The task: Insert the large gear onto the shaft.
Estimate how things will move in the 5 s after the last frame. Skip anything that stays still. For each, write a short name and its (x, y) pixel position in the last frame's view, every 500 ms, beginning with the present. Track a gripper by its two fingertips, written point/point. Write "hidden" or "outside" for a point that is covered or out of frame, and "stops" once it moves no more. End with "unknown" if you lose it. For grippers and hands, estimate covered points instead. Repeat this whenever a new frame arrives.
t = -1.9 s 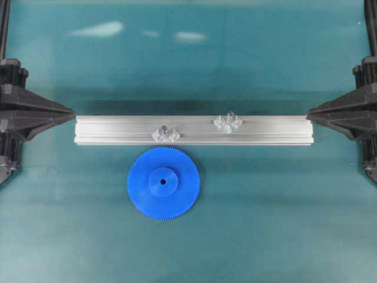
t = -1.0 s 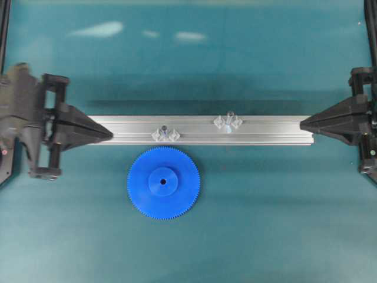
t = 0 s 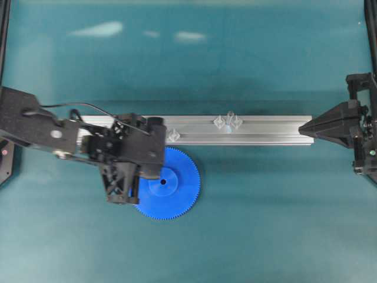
large blue gear: (164, 183) (164, 183) (164, 183) (164, 183) (164, 183) (164, 183) (164, 183) (164, 183) (164, 183) (165, 182) (173, 175)
left gripper: (147, 165)/(145, 177) (160, 164)/(155, 191) (161, 165)/(155, 192) (162, 165)/(156, 194) (164, 167)/(158, 195) (166, 167)/(160, 196) (166, 168)/(160, 196) (167, 168)/(160, 196) (167, 168)/(160, 196) (168, 168)/(162, 195) (175, 161)/(170, 188)
right gripper: (299, 128)/(299, 131) (300, 127)/(300, 131) (301, 127)/(301, 131) (303, 127)/(303, 131) (304, 127)/(304, 131) (305, 127)/(305, 130) stops

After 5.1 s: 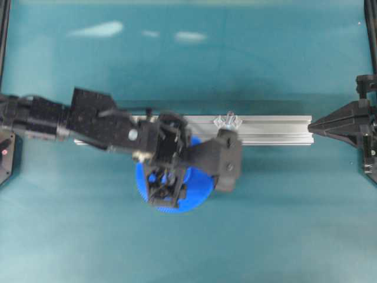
large blue gear: (175, 173) (195, 147) (199, 143) (219, 125) (232, 116) (236, 114) (236, 114) (233, 115) (233, 114) stops
left gripper: (177, 159)/(172, 186) (196, 132)/(193, 161) (200, 127)/(197, 157) (219, 110)/(217, 139) (232, 101)/(232, 130) (236, 100)/(236, 129) (236, 100)/(235, 129) (233, 100)/(233, 129) (233, 99)/(232, 128) stops

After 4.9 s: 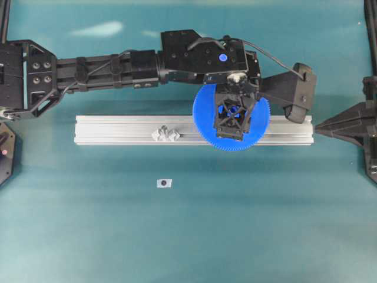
left gripper: (232, 98)/(232, 126) (231, 97)/(232, 126) (229, 90)/(231, 124) (229, 94)/(231, 127) (230, 98)/(230, 131) (229, 98)/(230, 131) (227, 95)/(227, 129) (227, 95)/(227, 130) (228, 100)/(228, 134) (227, 104)/(226, 136) (227, 104)/(226, 136)

